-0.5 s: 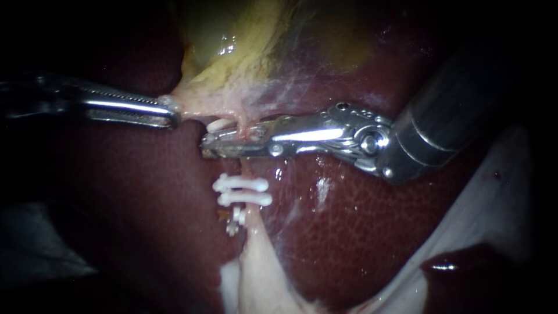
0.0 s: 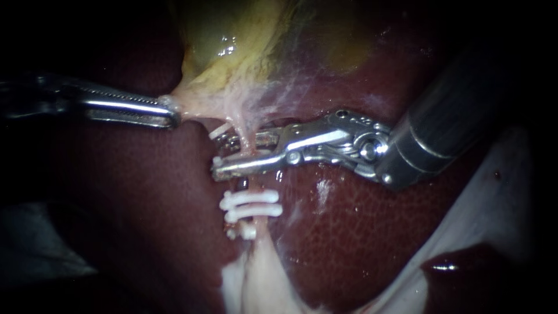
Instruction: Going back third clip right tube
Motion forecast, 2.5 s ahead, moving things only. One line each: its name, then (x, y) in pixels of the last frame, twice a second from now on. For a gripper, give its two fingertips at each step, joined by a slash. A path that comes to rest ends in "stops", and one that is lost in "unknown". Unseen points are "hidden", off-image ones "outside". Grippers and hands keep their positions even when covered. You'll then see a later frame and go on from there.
white surgical clip: (240, 159) (241, 164) (237, 166) (239, 163) (239, 163) (250, 167)
left gripper: (175, 105)/(177, 120) (175, 105)/(177, 121) (175, 105)/(177, 121) (175, 105)/(177, 121) (175, 105)/(177, 121) (195, 112)/(196, 127)
right gripper: (216, 144)/(214, 174) (221, 151)/(216, 186) (224, 172)/(221, 206) (253, 143)/(248, 182) (319, 146)/(320, 196) (355, 142)/(357, 197)

